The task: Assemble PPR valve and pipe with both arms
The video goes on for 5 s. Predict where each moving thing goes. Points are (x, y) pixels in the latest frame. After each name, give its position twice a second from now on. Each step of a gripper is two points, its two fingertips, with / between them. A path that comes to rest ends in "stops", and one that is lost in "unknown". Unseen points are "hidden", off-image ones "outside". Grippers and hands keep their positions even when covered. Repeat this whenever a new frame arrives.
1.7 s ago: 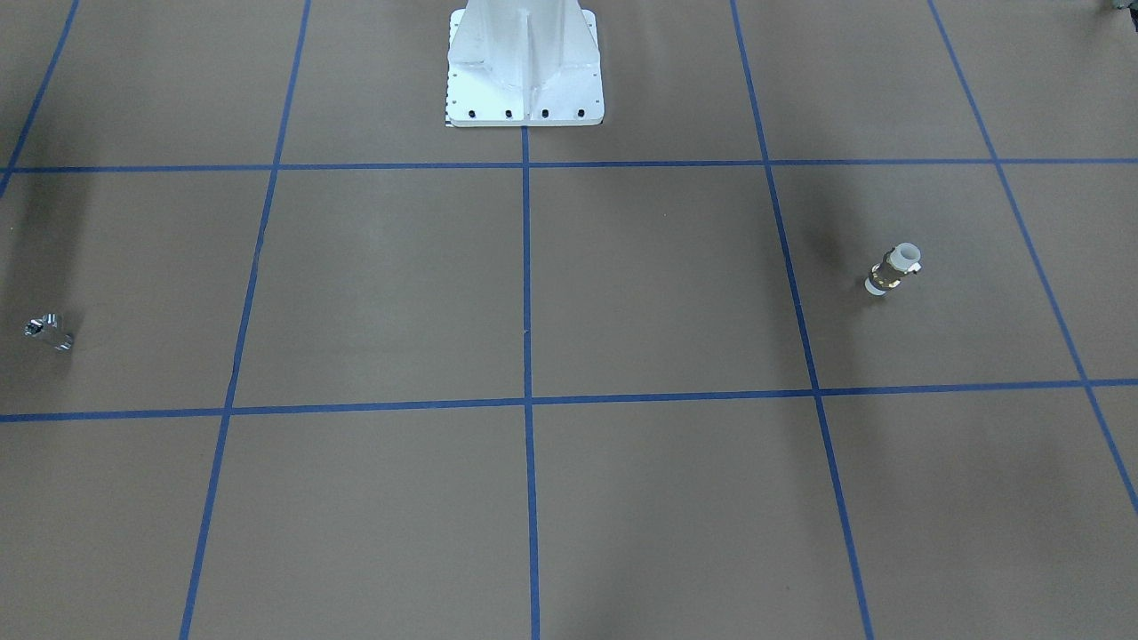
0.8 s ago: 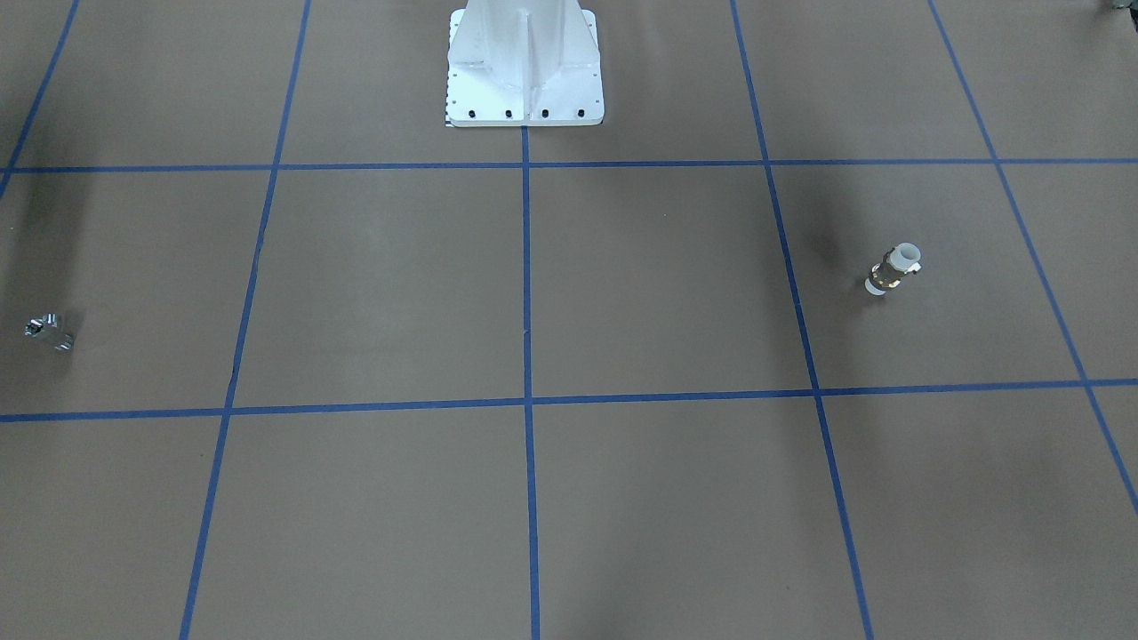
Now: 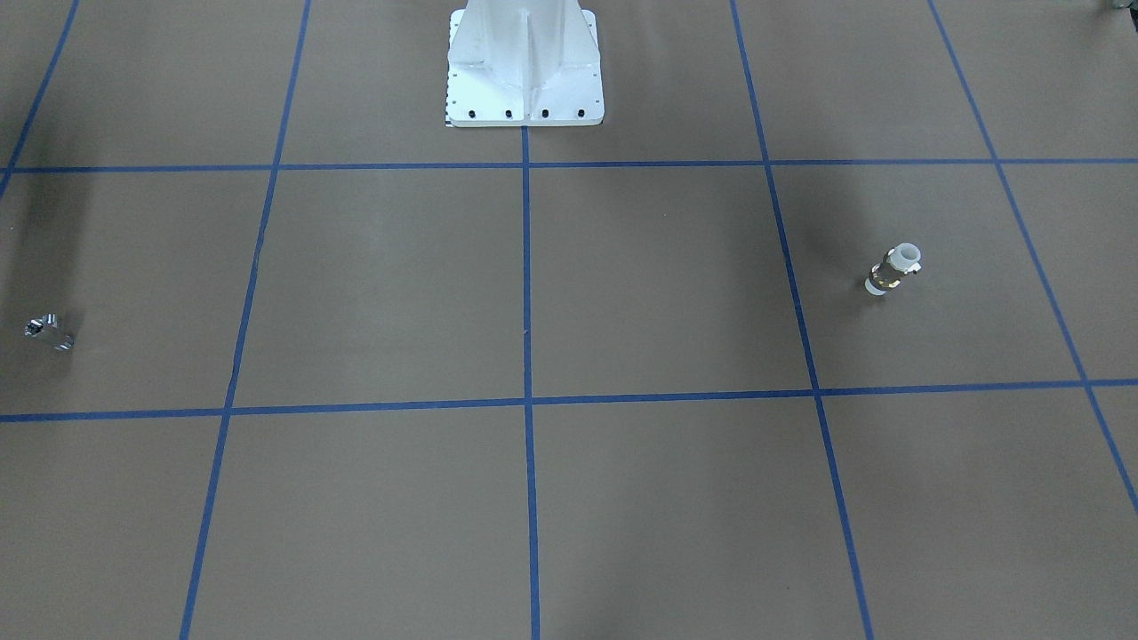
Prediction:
white and brass PPR valve: (894, 268) (894, 268) (894, 268) (894, 268) (894, 268) (894, 268) (887, 265) (868, 256) (849, 247) (659, 241) hidden
robot's left gripper: outside (1098, 220)/(1027, 218) (975, 226)/(912, 228) (941, 254)/(880, 257) (937, 274)/(878, 276) (927, 267)/(868, 268) (918, 266)/(879, 267) (913, 261)/(884, 262) (877, 238)/(845, 241) (678, 229)/(643, 235) (538, 266)/(504, 272)

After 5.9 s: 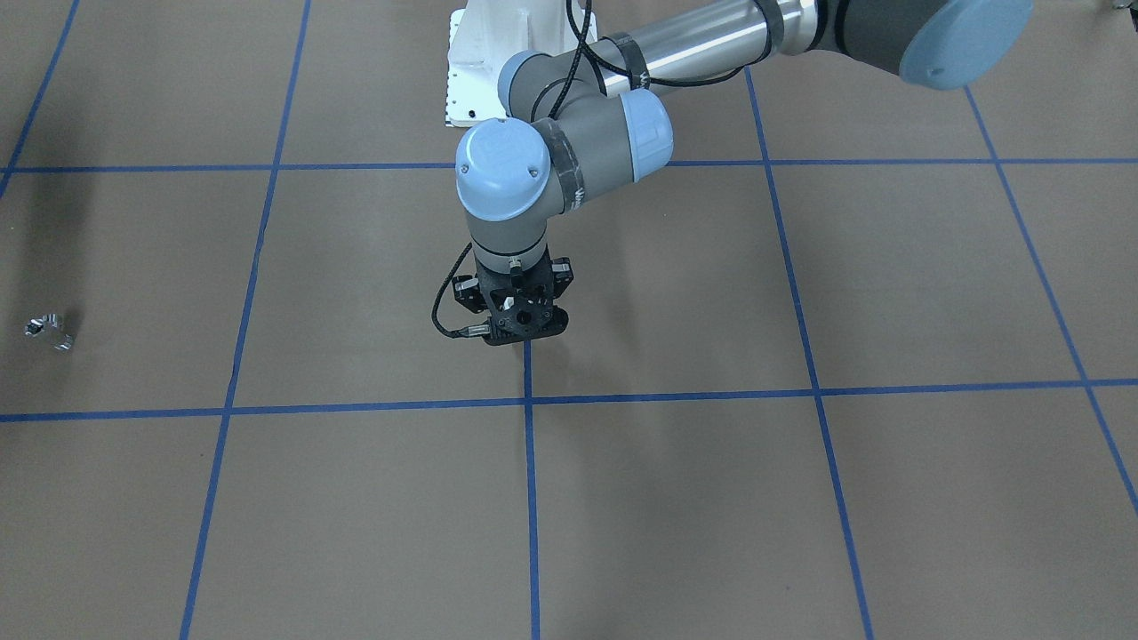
robot's left gripper: (534, 309)/(502, 314) (539, 312)/(507, 317) (541, 312)/(509, 317) (541, 312)/(510, 317) (545, 312)/(511, 317) (559, 307)/(498, 316) (575, 298)/(508, 303) (751, 278)/(681, 270) (864, 269)/(792, 260) (875, 270)/(803, 261) (876, 270)/(804, 262)
robot's right gripper: outside outside outside outside outside outside outside outside outside (33, 282)/outside (72, 304)/(6, 304)

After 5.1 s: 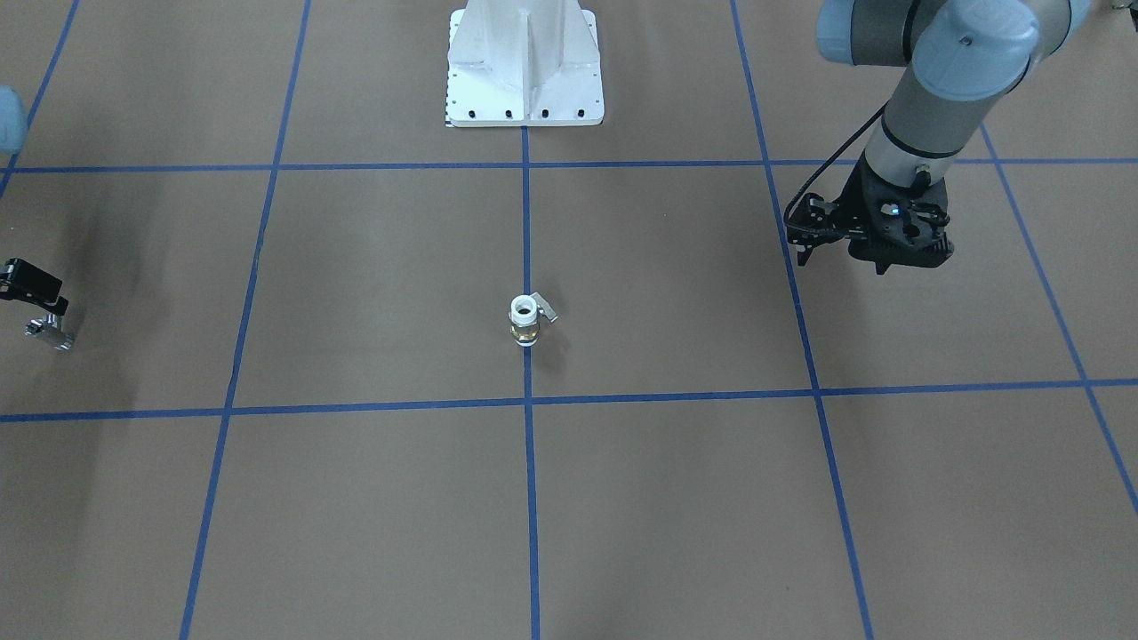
small metal pipe fitting: (48, 331) (48, 331) (48, 331) (48, 331) (48, 331) (48, 331) (48, 331) (49, 329) (54, 324) (59, 318) (144, 302)
robot's left gripper: (876, 270)/(804, 262) (875, 270)/(803, 261) (875, 270)/(802, 261) (874, 270)/(802, 261) (874, 270)/(802, 262) (874, 271)/(802, 262) (874, 271)/(802, 262) (874, 270)/(802, 262) (875, 270)/(803, 262) (880, 271)/(808, 262) (900, 272)/(828, 262)
robot's right gripper: (75, 307)/(9, 305) (78, 321)/(12, 318) (83, 328)/(18, 324) (78, 328)/(26, 325) (75, 329)/(33, 326) (75, 328)/(37, 325) (77, 327)/(41, 325) (71, 327)/(52, 326) (67, 321)/(47, 320) (69, 305)/(45, 302) (185, 266)/(160, 264)

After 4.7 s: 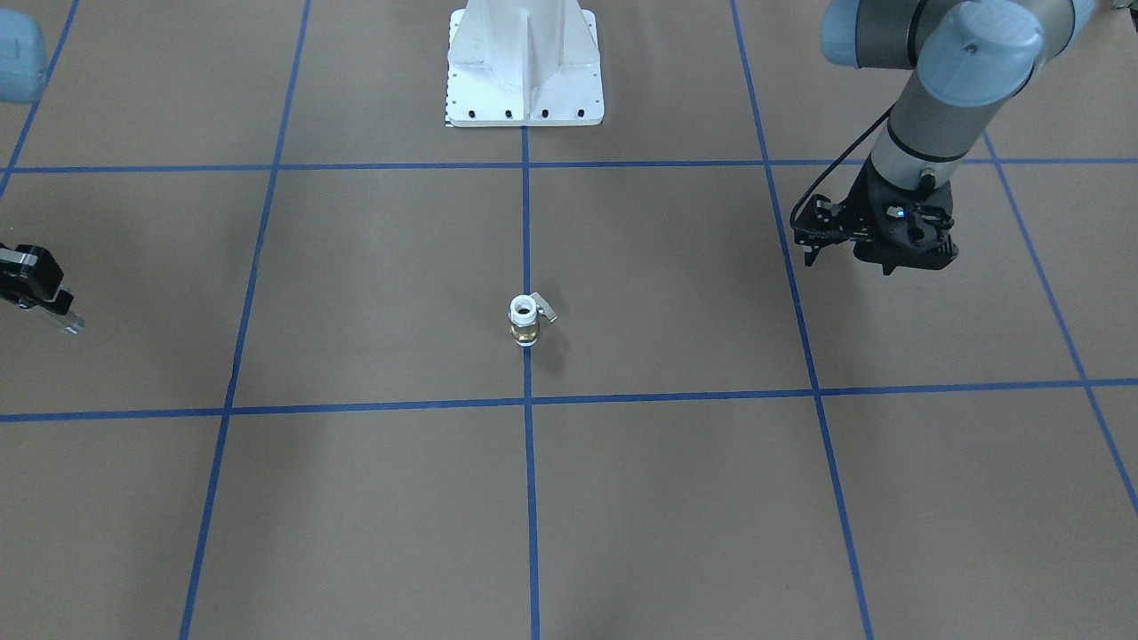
small metal pipe fitting: (60, 316) (194, 293) (328, 269) (456, 248) (480, 258) (504, 269) (520, 278) (521, 285) (522, 291) stops
robot's left gripper: (886, 271)/(814, 262) (914, 273)/(842, 262) (972, 279)/(896, 267) (1002, 282)/(926, 267) (1020, 289)/(944, 273) stops
robot's right gripper: (97, 295)/(72, 293) (253, 253)/(228, 250) (389, 232)/(365, 229) (476, 243)/(453, 240) (524, 258)/(502, 256) (532, 256)/(510, 254) (527, 272)/(505, 270) (531, 275)/(509, 274) (535, 283)/(514, 282) stops

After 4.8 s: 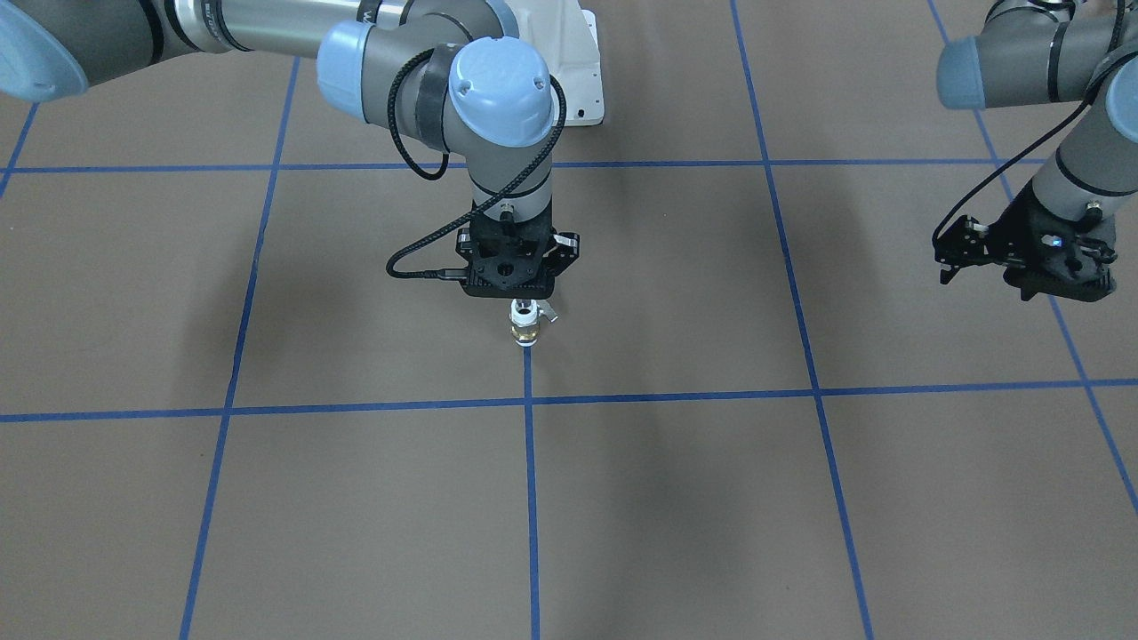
robot's right gripper: (535, 284)/(514, 284) (534, 286)/(513, 285) (533, 288)/(512, 287) (536, 287)/(515, 286) (540, 288)/(520, 287) (545, 297)/(524, 297) (545, 299)/(525, 298) (545, 299)/(524, 298) (548, 299)/(513, 298) (561, 292)/(503, 289) (485, 245)/(403, 239)

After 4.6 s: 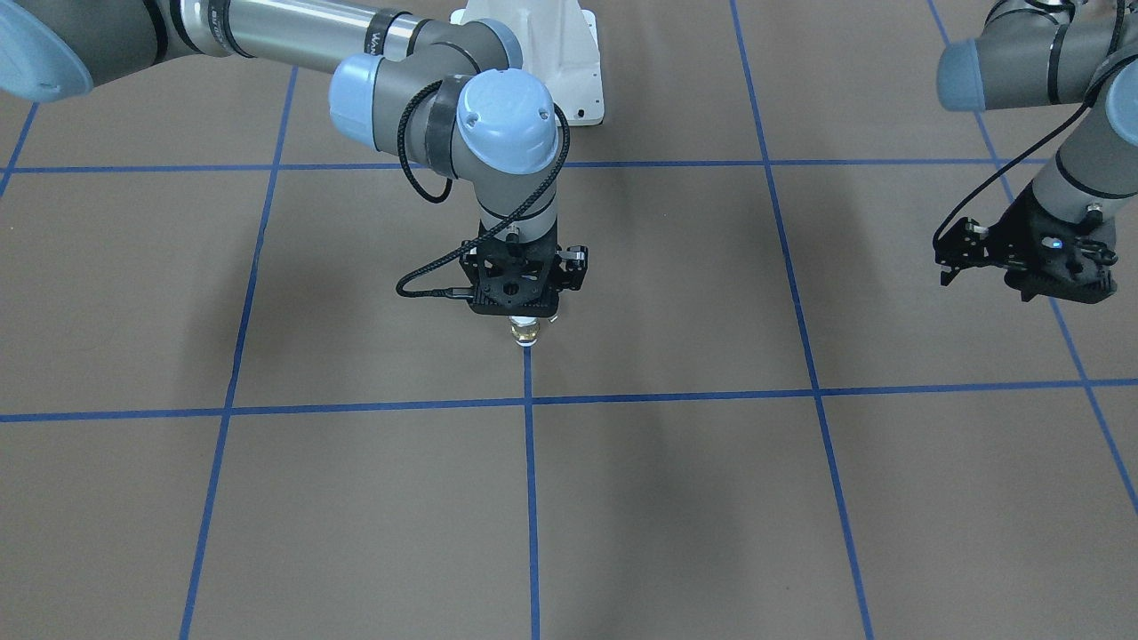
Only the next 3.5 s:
robot's left gripper: (1023, 297)/(948, 282) (1032, 294)/(956, 279) outside/(1063, 274) outside outside outside stops
robot's right gripper: (563, 288)/(500, 285) (460, 243)/(377, 238) (132, 269)/(31, 278) outside outside outside outside outside

